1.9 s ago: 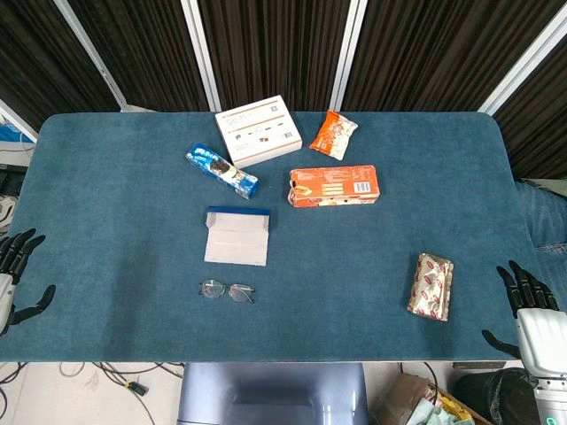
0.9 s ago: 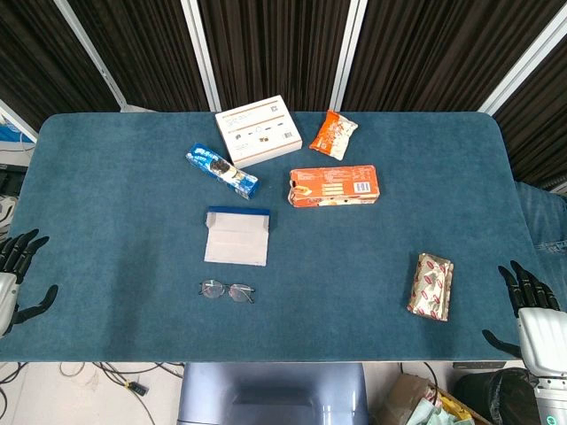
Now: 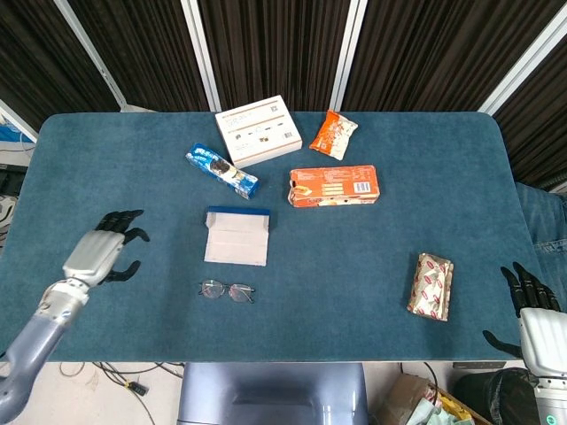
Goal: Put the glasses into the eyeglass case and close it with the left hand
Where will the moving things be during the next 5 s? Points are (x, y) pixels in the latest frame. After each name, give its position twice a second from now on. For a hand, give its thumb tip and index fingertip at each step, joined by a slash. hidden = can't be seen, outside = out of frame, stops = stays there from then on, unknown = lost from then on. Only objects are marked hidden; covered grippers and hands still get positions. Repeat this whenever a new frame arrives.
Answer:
wire-rimmed glasses: (227, 291) (227, 291) (227, 291) (227, 291) (227, 291) (227, 291) (227, 290) (226, 289) (226, 288) (225, 286) (226, 275)
left robot hand: (139, 262)/(149, 240) (202, 275)/(207, 260) (215, 284)/(218, 274) (222, 288)/(224, 281) (223, 288)/(226, 282) (225, 289)/(227, 285) (225, 288)/(228, 283) (225, 286)/(228, 282) (225, 286)/(227, 282) (223, 284)/(226, 280) (224, 273)/(226, 269)

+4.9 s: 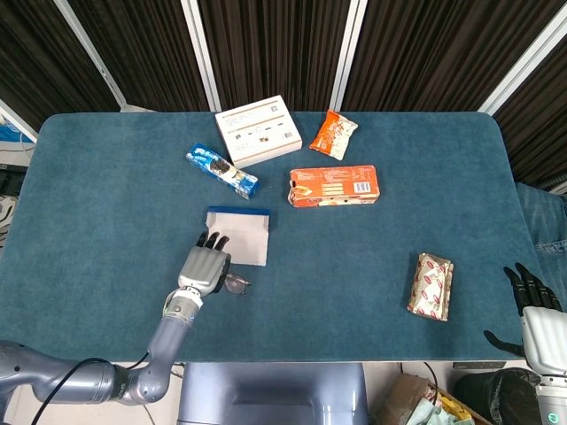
wire-rimmed glasses: (224, 280) (233, 257) (234, 241) (238, 234) (238, 231) stops
left robot hand: (222, 277)/(225, 274) (229, 255)/(232, 251) (231, 239)/(234, 234) (234, 233)/(236, 227) (235, 229)/(237, 224) (235, 227)/(237, 223) (236, 226)/(238, 222) (236, 226)/(238, 221) (237, 227)/(238, 221) (238, 230)/(240, 221) (239, 232)/(241, 219)

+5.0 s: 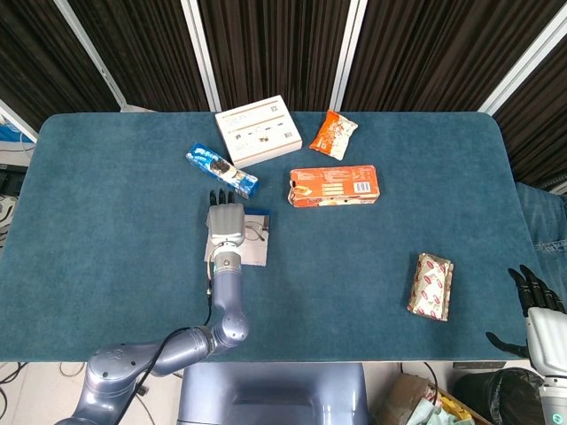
left robot hand: (239, 232)/(241, 219) (245, 237)/(250, 215) (216, 251)/(224, 213) (218, 259)/(227, 225) (225, 259)/(232, 226) (228, 257)/(235, 225) (231, 258)/(238, 226) (231, 258)/(238, 226) (231, 256)/(237, 224) (232, 253)/(237, 220) (232, 250)/(237, 217)

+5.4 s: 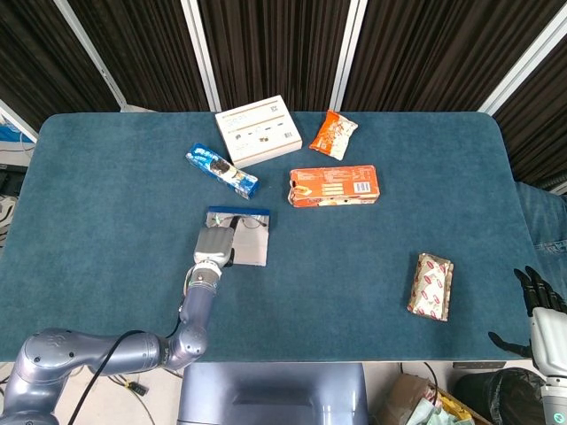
left robot hand: (232, 249)/(237, 216) (235, 251)/(240, 218) (223, 266)/(233, 228) (218, 276)/(231, 232) (223, 274)/(239, 227) (227, 269)/(245, 224) (229, 267)/(247, 223) (230, 264)/(248, 221) (231, 262)/(248, 221) (232, 258)/(248, 221) (232, 252)/(246, 218)

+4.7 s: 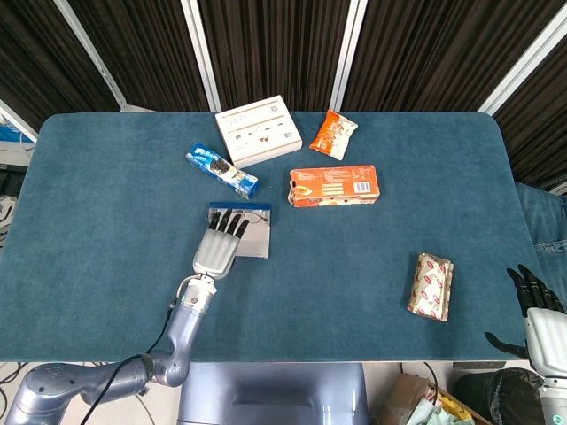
wire-rimmed glasses: (242, 217) (242, 215) (242, 214) (242, 214) (242, 214) (241, 216) (232, 227) (228, 234) (229, 235) (232, 232) (234, 230)
blue folding eyeglass case: (239, 229) (239, 226) (240, 220) (240, 219) (240, 220) (238, 222) (230, 232) (227, 236) (229, 235) (232, 232) (235, 231)
left robot hand: (232, 256)/(248, 220) (232, 248)/(245, 216) (233, 238)/(242, 210) (233, 236)/(240, 213) (229, 237)/(234, 220) (223, 239)/(228, 223) (212, 249)/(216, 231) (209, 249)/(213, 231) (212, 244)/(216, 227) (216, 239)/(220, 218) (219, 235)/(222, 212)

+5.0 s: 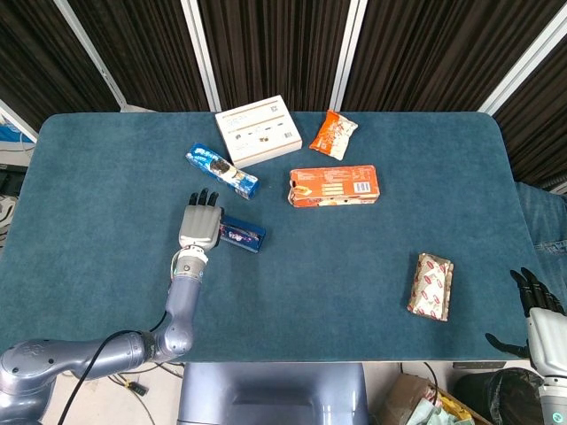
left robot hand: (219, 235)/(222, 212) (220, 231)/(222, 207) (223, 227)/(226, 204) (224, 225)/(227, 198) (226, 225)/(229, 191) (222, 233)/(231, 192) (214, 245)/(231, 203) (225, 243)/(241, 208) (227, 243)/(242, 208) (223, 243)/(238, 207) (217, 245)/(233, 203)

